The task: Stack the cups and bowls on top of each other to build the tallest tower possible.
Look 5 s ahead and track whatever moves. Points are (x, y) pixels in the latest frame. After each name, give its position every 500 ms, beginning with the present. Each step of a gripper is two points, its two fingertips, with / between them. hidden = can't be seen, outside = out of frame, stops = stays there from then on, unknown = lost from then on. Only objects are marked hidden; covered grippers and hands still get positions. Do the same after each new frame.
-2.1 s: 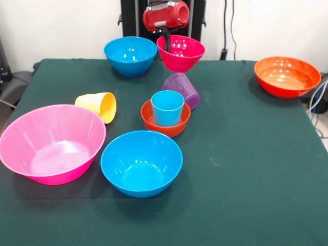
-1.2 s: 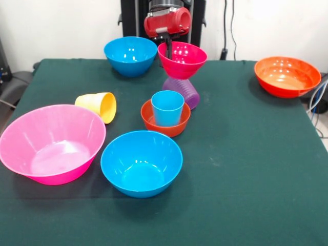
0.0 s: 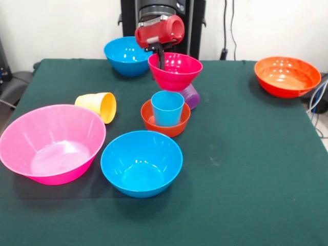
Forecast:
small magenta bowl: (175, 71) (175, 75) (181, 76) (182, 77) (177, 78) (173, 80) (175, 85) (175, 85) (170, 85) (166, 86) (162, 86)
gripper: (159, 77)/(159, 77) (157, 82)/(157, 82) (161, 82)/(161, 82) (166, 83)/(166, 83) (161, 85)/(161, 85) (155, 87)/(155, 87) (158, 92)/(158, 92) (158, 92)/(158, 92) (154, 92)/(154, 92) (150, 92)/(150, 92) (148, 92)/(148, 92)

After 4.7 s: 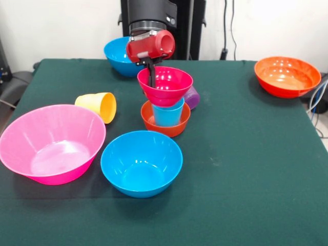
small magenta bowl: (165, 86) (160, 86) (159, 87) (168, 87) (182, 87) (183, 87) (173, 86) (169, 84) (181, 78) (190, 76) (185, 78)
gripper: (149, 92)/(149, 92) (145, 93)/(145, 93) (145, 94)/(145, 94) (153, 95)/(153, 95) (167, 94)/(167, 94) (167, 94)/(167, 94) (159, 94)/(159, 94) (153, 90)/(153, 90) (168, 84)/(168, 84) (177, 82)/(177, 82) (172, 84)/(172, 84)

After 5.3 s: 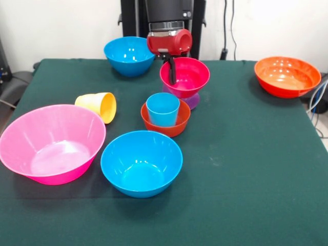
small magenta bowl: (184, 77) (184, 76) (186, 76) (185, 76) (182, 77) (175, 76) (169, 74) (173, 76) (171, 77) (156, 78) (151, 78)
gripper: (171, 83)/(171, 83) (170, 82)/(170, 82) (172, 82)/(172, 82) (171, 82)/(171, 82) (167, 83)/(167, 83) (157, 82)/(157, 82) (154, 80)/(154, 80) (158, 82)/(158, 82) (155, 83)/(155, 83) (141, 84)/(141, 84) (136, 83)/(136, 83)

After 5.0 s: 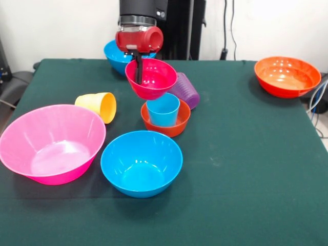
small magenta bowl: (151, 78) (158, 80) (159, 81) (151, 86) (162, 91) (173, 95) (172, 99) (167, 104) (181, 103) (197, 98) (202, 97)
light blue cup: (163, 109) (163, 109) (163, 109) (162, 109) (165, 110) (173, 113) (174, 116) (174, 119) (187, 120) (199, 120) (203, 120)
small red-orange bowl: (166, 117) (166, 117) (166, 117) (166, 117) (166, 117) (168, 118) (170, 120) (179, 122) (186, 125) (192, 127) (194, 128)
gripper: (136, 83)/(136, 83) (142, 85)/(142, 85) (143, 86)/(143, 86) (138, 90)/(138, 90) (146, 97)/(146, 97) (160, 101)/(160, 101) (157, 105)/(157, 105) (154, 111)/(154, 111) (169, 111)/(169, 111) (187, 105)/(187, 105) (194, 103)/(194, 103)

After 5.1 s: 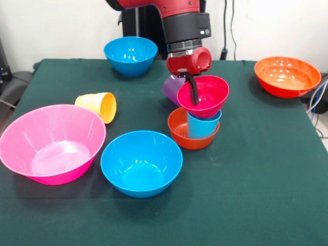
small magenta bowl: (203, 96) (202, 96) (196, 96) (185, 98) (182, 100) (182, 103) (195, 104) (198, 103) (198, 100) (206, 95) (216, 90)
light blue cup: (203, 120) (202, 119) (198, 119) (191, 120) (191, 120) (195, 118) stops
gripper: (193, 103)/(193, 103) (190, 103)/(190, 103) (183, 102)/(183, 102) (170, 103)/(170, 103) (168, 105)/(168, 105) (168, 108)/(168, 108) (179, 110)/(179, 110) (183, 109)/(183, 109) (183, 107)/(183, 107) (191, 102)/(191, 102) (201, 96)/(201, 96)

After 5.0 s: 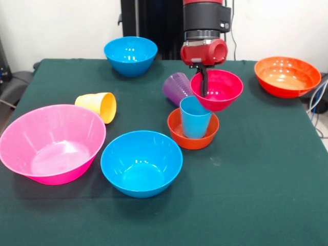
small magenta bowl: (216, 90) (203, 89) (187, 89) (191, 88) (201, 86) (200, 86) (195, 85) (194, 84) (194, 85) (189, 88) (183, 92)
light blue cup: (196, 117) (196, 117) (197, 117) (197, 117) (197, 117) (197, 117) (197, 117) (197, 117) (195, 117) (190, 114) (186, 116)
gripper: (201, 96)/(201, 96) (187, 94)/(187, 94) (172, 94)/(172, 94) (179, 94)/(179, 94) (188, 91)/(188, 91) (187, 91)/(187, 91) (180, 90)/(180, 90) (181, 88)/(181, 88) (182, 90)/(182, 90) (177, 92)/(177, 92) (170, 97)/(170, 97)

